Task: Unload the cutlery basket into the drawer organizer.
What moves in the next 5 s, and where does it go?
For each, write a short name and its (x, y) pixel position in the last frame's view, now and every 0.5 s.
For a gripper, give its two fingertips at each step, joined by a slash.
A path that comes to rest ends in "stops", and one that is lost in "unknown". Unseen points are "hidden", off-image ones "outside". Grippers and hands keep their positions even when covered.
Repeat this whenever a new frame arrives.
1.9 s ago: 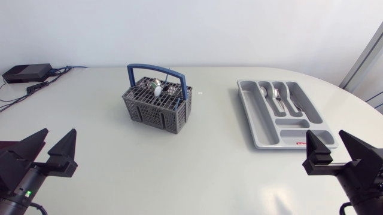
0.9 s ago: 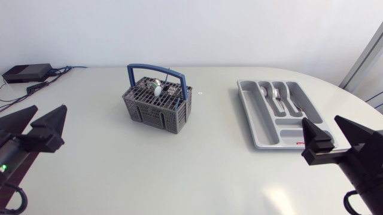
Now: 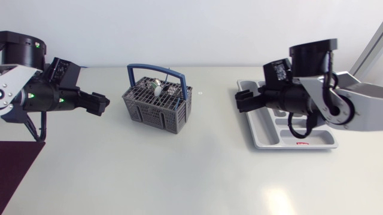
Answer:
grey cutlery basket with blue handle: (158, 103) (158, 103) (158, 103) (159, 106) (170, 130) (176, 132) (176, 132) (176, 128) (178, 126) (181, 125) (182, 125)
blue chopstick: (174, 111) (174, 111) (175, 112) (178, 114) (199, 144) (208, 145) (208, 145) (210, 138) (213, 133) (216, 131) (217, 130)
white plastic spoon: (154, 99) (154, 99) (154, 100) (155, 103) (168, 130) (175, 132) (175, 132) (176, 129) (178, 126) (180, 125) (181, 125)
robot's left gripper: (89, 99)/(113, 107) (110, 104)/(128, 117) (111, 103)/(129, 117) (112, 101)/(130, 115) (116, 109)/(131, 127) (117, 116)/(131, 137) (124, 126)/(134, 145) (135, 133)/(142, 148) (136, 133)/(143, 148) (137, 121)/(146, 136) (124, 113)/(136, 130)
robot's right gripper: (234, 98)/(259, 91) (196, 93)/(211, 83) (175, 85)/(185, 78) (179, 90)/(182, 88) (198, 115)/(200, 111) (216, 109)/(224, 91) (233, 132)/(236, 126) (215, 141)/(215, 141) (214, 131)/(214, 131) (224, 133)/(233, 118) (221, 131)/(226, 122)

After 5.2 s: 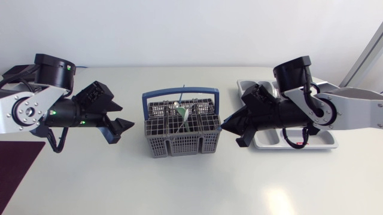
blue chopstick: (217, 130) (215, 127) (220, 123) (247, 101) (267, 99) (275, 104) (268, 110) (261, 117) (257, 121) stops
robot's left gripper: (123, 113)/(136, 131) (122, 113)/(135, 132) (122, 113)/(135, 131) (121, 111)/(134, 131) (125, 116)/(137, 136) (128, 120)/(139, 142) (129, 120)/(140, 142) (129, 120)/(140, 142) (139, 136)/(147, 164) (147, 143)/(154, 172) (147, 139)/(155, 165)
robot's right gripper: (221, 128)/(224, 123) (220, 122)/(220, 122) (226, 116)/(227, 116) (250, 96)/(250, 95) (286, 87)/(286, 87) (277, 97)/(277, 97) (265, 103)/(265, 103) (255, 98)/(266, 97) (231, 95)/(243, 89) (226, 102)/(239, 95) (215, 113)/(227, 106)

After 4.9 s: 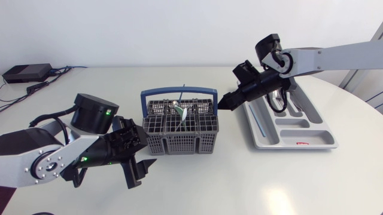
white plastic spoon: (180, 124) (179, 123) (178, 123) (178, 123) (178, 123) (178, 123) (178, 123) (178, 123) (178, 123) (178, 120) (179, 116)
robot's left gripper: (148, 140)/(156, 167) (144, 138)/(153, 164) (156, 111)/(172, 136) (172, 116)/(187, 133) (171, 116)/(184, 127) (174, 112)/(187, 121) (180, 115)/(190, 122) (182, 119)/(187, 124) (183, 122)/(186, 124) (182, 120)/(184, 121) (184, 115)/(186, 116)
robot's right gripper: (216, 109)/(228, 102) (217, 117)/(229, 109) (235, 117)/(248, 109) (240, 125)/(253, 117) (239, 128)/(252, 120) (237, 143)/(245, 124) (232, 147)/(239, 127) (231, 150)/(239, 131) (231, 153)/(239, 133) stops

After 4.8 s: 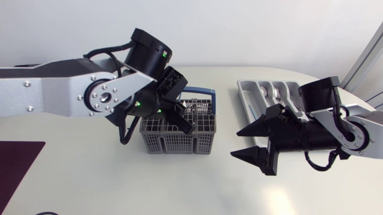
white plastic spoon: (178, 116) (179, 114) (180, 112) (181, 109) (183, 106) (186, 103) (194, 107) (213, 141) (239, 179) (255, 195) (255, 195)
robot's left gripper: (183, 115)/(185, 117) (184, 113)/(186, 115) (184, 109)/(187, 111) (185, 106)/(188, 108) (185, 101)/(187, 103) (187, 97)/(189, 99) (194, 101)/(196, 103) (198, 108)/(200, 110) (196, 117)/(198, 120) (195, 136)/(204, 155) (194, 142)/(203, 174)
robot's right gripper: (230, 156)/(237, 135) (229, 156)/(237, 136) (218, 159)/(225, 136) (210, 156)/(216, 133) (206, 152)/(213, 129) (206, 151)/(212, 128) (204, 136)/(213, 113) (199, 131)/(210, 110) (216, 138)/(225, 117) (258, 177)/(256, 152) (266, 198)/(259, 172)

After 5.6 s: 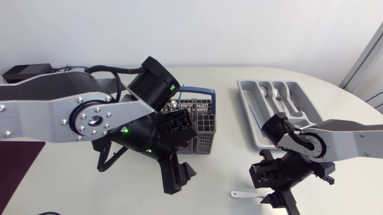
white plastic spoon: (255, 195) (255, 198) (256, 201) (253, 197) (247, 189) (241, 185) (240, 184) (238, 183) (236, 181) (233, 173) (230, 165)
robot's left gripper: (185, 150)/(193, 184) (188, 155)/(195, 190) (190, 158)/(196, 195) (209, 166)/(209, 210) (215, 166)/(213, 210) (219, 166)/(216, 206) (220, 177)/(218, 195) (220, 183)/(219, 190) (220, 178)/(219, 195) (204, 162)/(207, 192) (208, 156)/(214, 185)
robot's right gripper: (263, 205)/(257, 189) (260, 195)/(259, 191) (263, 200)/(263, 199) (259, 199)/(258, 197) (253, 192)/(252, 190) (246, 189)/(245, 188) (243, 189)/(242, 188) (242, 188)/(242, 188) (239, 186)/(239, 186) (237, 179)/(237, 179) (235, 169)/(235, 169)

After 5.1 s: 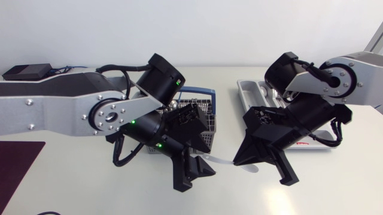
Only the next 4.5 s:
white plastic spoon: (230, 163) (228, 163) (226, 162) (225, 162) (222, 160) (217, 130) (224, 98) (226, 64) (230, 66) (227, 71)
robot's left gripper: (208, 157)/(213, 183) (209, 158)/(213, 176) (210, 163)/(212, 171) (212, 167)/(212, 170) (208, 166)/(209, 168) (205, 139)/(207, 141) (213, 110)/(215, 112) (216, 81)/(218, 83) (221, 81)/(224, 83) (220, 86)/(222, 87)
robot's right gripper: (235, 167)/(235, 166) (232, 163)/(232, 163) (231, 164)/(231, 164) (231, 165)/(231, 165) (237, 167)/(234, 140) (236, 140)/(245, 112) (232, 108)/(245, 99) (235, 75)/(239, 85) (235, 54)/(237, 68) (230, 64)/(231, 76)

